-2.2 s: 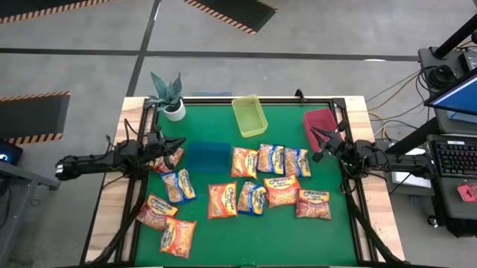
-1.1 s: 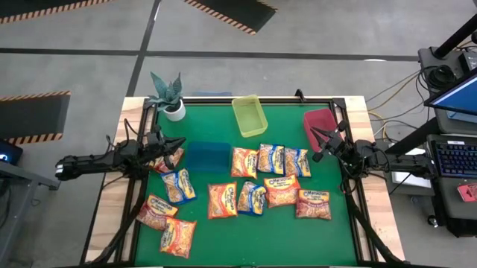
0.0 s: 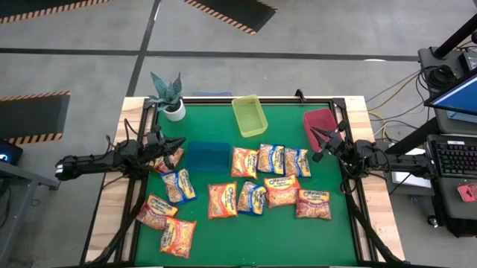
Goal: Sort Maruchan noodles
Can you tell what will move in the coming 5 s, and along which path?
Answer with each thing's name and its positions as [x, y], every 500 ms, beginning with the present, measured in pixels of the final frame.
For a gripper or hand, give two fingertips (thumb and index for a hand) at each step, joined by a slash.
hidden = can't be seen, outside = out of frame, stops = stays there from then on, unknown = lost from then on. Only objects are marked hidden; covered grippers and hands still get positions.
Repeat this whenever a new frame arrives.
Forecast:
robot's left gripper: [186, 139]/[186, 139] [186, 139]/[186, 139] [182, 132]/[182, 132] [178, 129]/[178, 129] [207, 135]/[207, 135] [236, 158]/[236, 158] [253, 166]/[253, 166] [249, 158]/[249, 158] [249, 152]/[249, 157] [248, 146]/[249, 159] [247, 150]/[248, 161]
robot's right gripper: [308, 131]/[309, 130] [308, 131]/[309, 130] [312, 126]/[313, 126] [320, 116]/[321, 115] [324, 107]/[325, 107] [320, 108]/[321, 107] [319, 109]/[320, 108] [317, 114]/[317, 113] [312, 121]/[312, 120] stops

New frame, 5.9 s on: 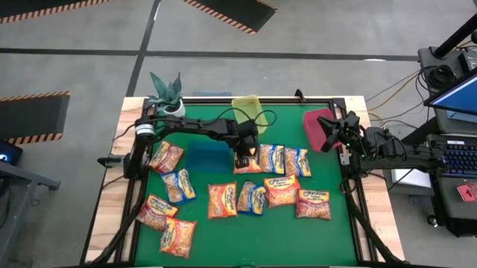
orange noodle packet: [247, 159] [248, 158] [248, 135] [247, 113] [247, 91] [245, 98] [243, 104] stops
robot's left gripper: [249, 154]/[249, 154] [254, 152]/[254, 152] [253, 102]/[253, 102] [244, 91]/[244, 91] [247, 86]/[247, 86] [245, 94]/[245, 94] [241, 91]/[241, 92] [245, 95]/[245, 96] [246, 93]/[246, 97] [248, 88]/[249, 95] [248, 103]/[249, 112]

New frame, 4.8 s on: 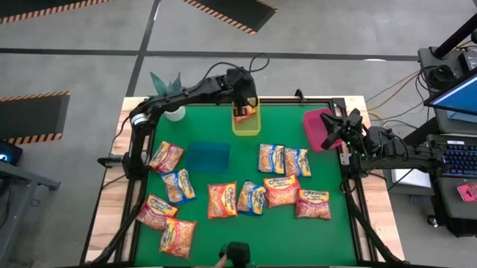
robot's left gripper: [246, 90]/[246, 98] [250, 135]/[249, 142] [253, 155]/[253, 163] [256, 159]/[256, 166] [258, 159]/[258, 166] [258, 159]/[258, 166] [258, 159]/[259, 166] [259, 160]/[260, 167] [260, 163]/[260, 168] [263, 165]/[263, 168] [258, 167]/[258, 167]
robot's right gripper: [314, 116]/[315, 116] [309, 123]/[309, 123] [292, 138]/[292, 138] [287, 172]/[288, 172] [308, 167]/[309, 166] [297, 165]/[297, 165] [271, 173]/[271, 173] [276, 171]/[277, 171] [274, 158]/[279, 154] [268, 146]/[275, 143] [272, 153]/[281, 149]

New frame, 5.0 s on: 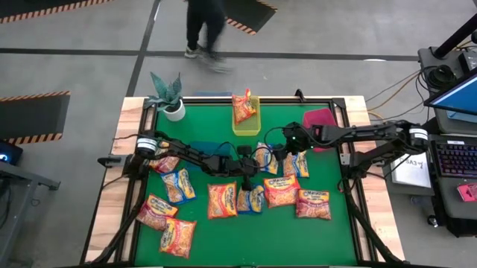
blue noodle packet: [267, 158] [265, 158] [264, 158] [263, 158] [262, 157] [261, 157] [260, 157] [259, 156] [277, 129] [328, 115] [320, 117]
robot's left gripper: [258, 167]/[258, 167] [255, 166]/[255, 166] [262, 159]/[262, 159] [256, 162]/[256, 162] [255, 162]/[255, 162] [255, 161]/[255, 161] [256, 161]/[256, 161] [253, 159]/[253, 159] [245, 144]/[245, 144] stops
robot's right gripper: [272, 153]/[281, 149] [271, 156]/[281, 152] [276, 158]/[285, 153] [275, 161]/[284, 156] [269, 157]/[279, 152] [256, 162]/[264, 155] [255, 161]/[261, 156] [257, 155]/[258, 155] [281, 129]/[282, 128] [325, 119]/[327, 118] [316, 117]/[318, 117]

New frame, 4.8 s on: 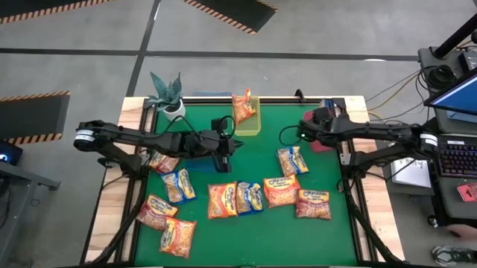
blue noodle packet: [322, 115] [316, 120] [315, 121] [319, 123] [323, 125] stops
hand on the right: outside outside outside outside [410, 244]/[402, 246] outside outside outside [425, 200]/[418, 201] [433, 214]/[425, 216] outside
robot's left gripper: [243, 143]/[243, 143] [243, 143]/[243, 143] [243, 143]/[243, 143] [243, 143]/[243, 143] [245, 142]/[245, 142] [246, 147]/[246, 147] [247, 165]/[247, 165] [245, 169]/[245, 169] [245, 169]/[245, 169] [243, 169]/[243, 169] [233, 178]/[233, 178]
robot's right gripper: [320, 116]/[321, 116] [314, 120]/[315, 120] [310, 123]/[316, 121] [309, 119]/[316, 117] [303, 118]/[310, 116] [284, 137]/[290, 133] [273, 149]/[278, 144] [272, 148]/[277, 143] [270, 151]/[275, 145] [266, 158]/[270, 151] [265, 175]/[267, 169]

